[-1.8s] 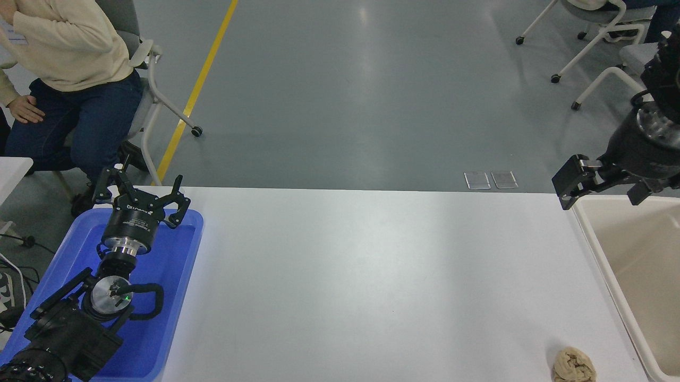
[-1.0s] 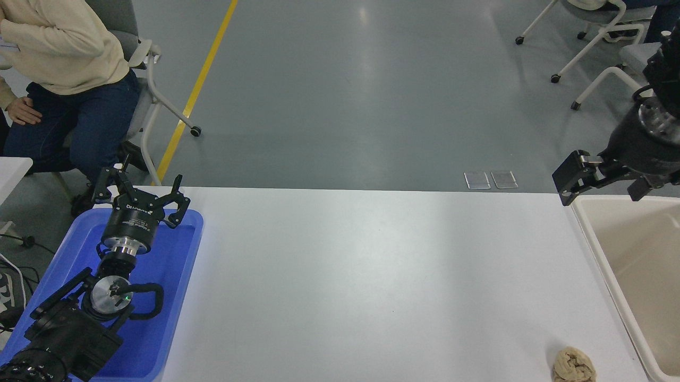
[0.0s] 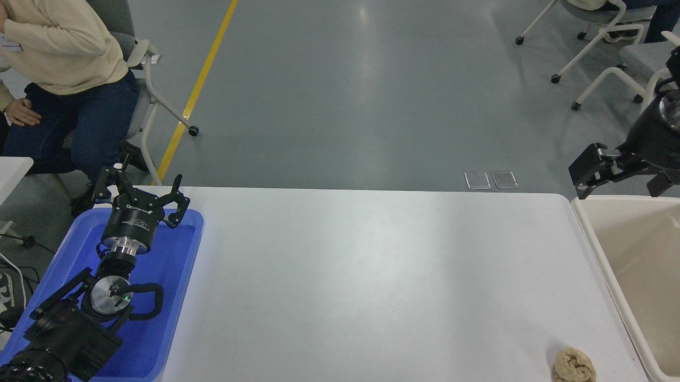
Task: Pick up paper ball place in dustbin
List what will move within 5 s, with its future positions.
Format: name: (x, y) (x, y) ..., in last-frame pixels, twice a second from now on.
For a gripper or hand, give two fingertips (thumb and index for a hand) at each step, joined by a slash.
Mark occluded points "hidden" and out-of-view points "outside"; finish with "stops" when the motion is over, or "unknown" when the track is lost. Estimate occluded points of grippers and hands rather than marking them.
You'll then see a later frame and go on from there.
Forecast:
crumpled brown paper ball: (575, 367) (575, 367) (575, 367) (575, 367) (574, 367) (572, 369) (572, 371) (569, 373) (577, 366) (573, 293) (562, 215)
left hand: (30, 103)/(40, 117) (31, 102)/(42, 116) (32, 102)/(43, 116) (30, 106)/(38, 121) (24, 115)/(22, 128) outside outside outside outside outside outside
right hand: outside outside (63, 117)/(66, 135) (81, 118)/(75, 137) (80, 118)/(74, 137) (74, 121)/(70, 141) (77, 124)/(75, 146) (69, 126)/(68, 147) (57, 127)/(56, 149) (46, 128)/(46, 151) (53, 128)/(53, 152)
robot's right gripper: (586, 190)/(654, 188) (579, 252)/(643, 254) (580, 308)/(639, 313) (573, 329)/(627, 338) (555, 355)/(606, 365) (553, 360)/(601, 368) (560, 365)/(601, 371) (566, 374)/(566, 374) (578, 365)/(578, 365) (575, 297)/(575, 297) (559, 202)/(559, 202)

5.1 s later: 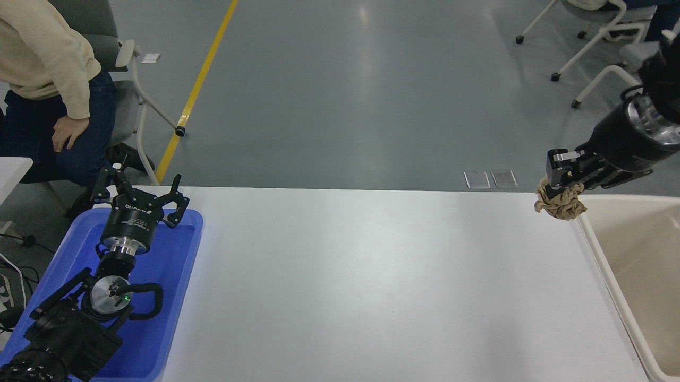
crumpled brown paper ball: (560, 199) (570, 182) (620, 203) (667, 222) hidden hidden hidden hidden (660, 283) hidden hidden
left hand: outside (33, 138)/(34, 152) (26, 129)/(32, 139) (14, 122)/(20, 131) (30, 123)/(36, 131) (27, 123)/(33, 131) (32, 124)/(37, 140) (46, 127)/(46, 143) (47, 126)/(50, 140) stops
right hand: (54, 128)/(54, 152) (72, 123)/(69, 144) (82, 123)/(75, 144) (83, 124)/(77, 146) (79, 126)/(76, 149) (72, 128)/(71, 150) (60, 128)/(60, 150) (50, 129)/(50, 150) (63, 128)/(64, 148) (71, 125)/(70, 146) (73, 125)/(70, 146)
robot's right gripper: (560, 191)/(560, 191) (571, 173)/(571, 173) (619, 194)/(619, 194) outside outside outside outside outside outside outside outside

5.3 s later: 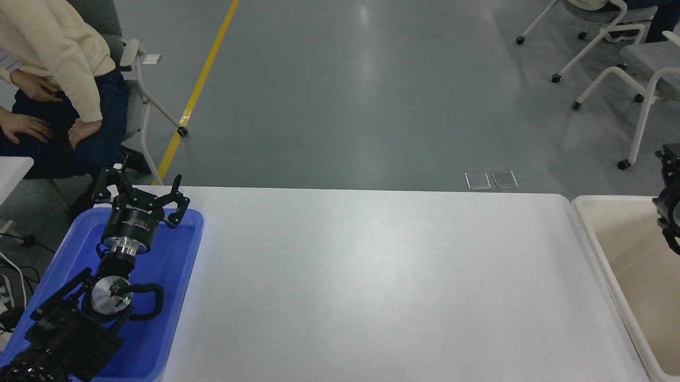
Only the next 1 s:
robot's right gripper: (655, 151)/(648, 194) (594, 143)/(563, 178) (570, 141)/(534, 171)

